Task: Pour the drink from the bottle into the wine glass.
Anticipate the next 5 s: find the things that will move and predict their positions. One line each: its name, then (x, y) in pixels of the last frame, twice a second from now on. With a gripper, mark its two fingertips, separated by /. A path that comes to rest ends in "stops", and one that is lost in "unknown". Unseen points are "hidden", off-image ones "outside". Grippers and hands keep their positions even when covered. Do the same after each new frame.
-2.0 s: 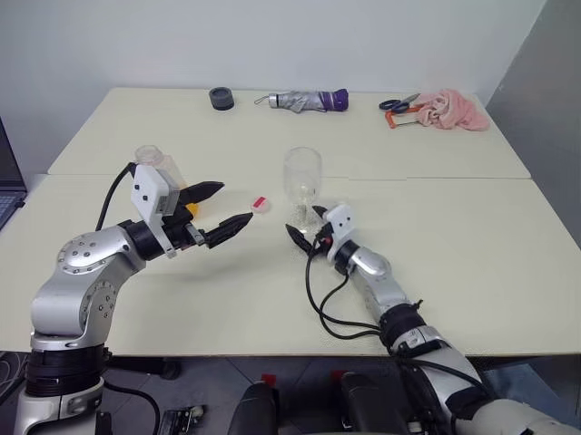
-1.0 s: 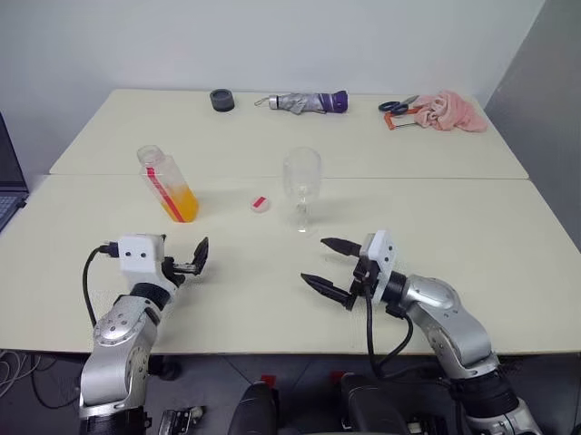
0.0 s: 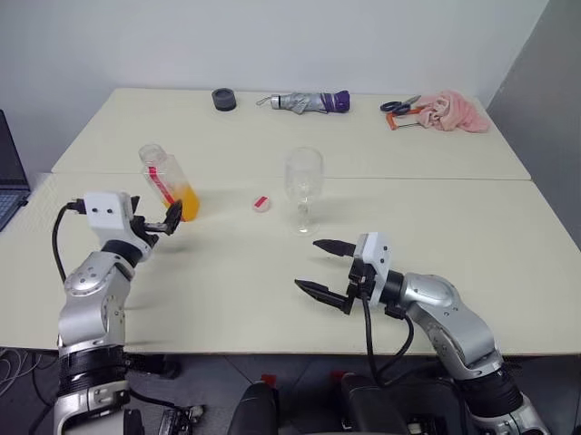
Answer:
clear plastic bottle with red stripe: (171, 185) (171, 185) (171, 185) (190, 174) (232, 151) (260, 132) (267, 119) (273, 113) (275, 109) (274, 104) (271, 100)
left gripper: (139, 197)/(181, 199) (145, 183)/(185, 188) (150, 182)/(186, 185) (171, 171)/(200, 174) (220, 144)/(243, 158) (258, 120)/(270, 143) (269, 106)/(273, 135) (279, 102)/(276, 135) (282, 99)/(276, 132) (280, 93)/(274, 128) (276, 91)/(271, 125)
right gripper: (294, 280)/(312, 242) (292, 276)/(310, 237) (288, 267)/(306, 227) (295, 253)/(317, 214) (310, 220)/(338, 187) (314, 202)/(346, 173) (321, 203)/(354, 174) (346, 214)/(380, 184) (352, 222)/(386, 191) (350, 225)/(383, 192) (340, 228)/(372, 197)

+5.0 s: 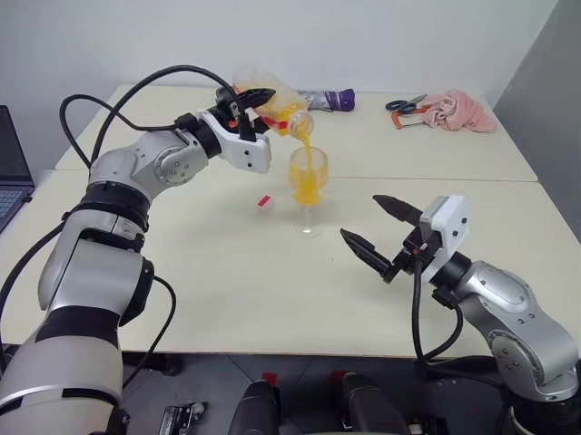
clear plastic bottle with red stripe: (271, 100) (271, 96) (274, 92) (275, 92) (276, 94) (277, 104) (249, 106) (200, 171) (190, 189) stops
left gripper: (276, 91)/(271, 125) (277, 87)/(272, 121) (279, 82)/(274, 117) (280, 82)/(275, 116) (281, 84)/(276, 118) (279, 91)/(277, 126) (238, 94)/(259, 113) (181, 165)/(209, 171) (170, 185)/(199, 189) (170, 192)/(208, 200) (158, 213)/(199, 220)
right gripper: (340, 228)/(372, 197) (334, 231)/(367, 199) (330, 232)/(363, 200) (330, 232)/(363, 200) (329, 233)/(362, 200) (329, 231)/(361, 198) (321, 235)/(350, 198) (297, 242)/(320, 203) (283, 245)/(305, 206) (289, 250)/(310, 212) (340, 248)/(370, 225)

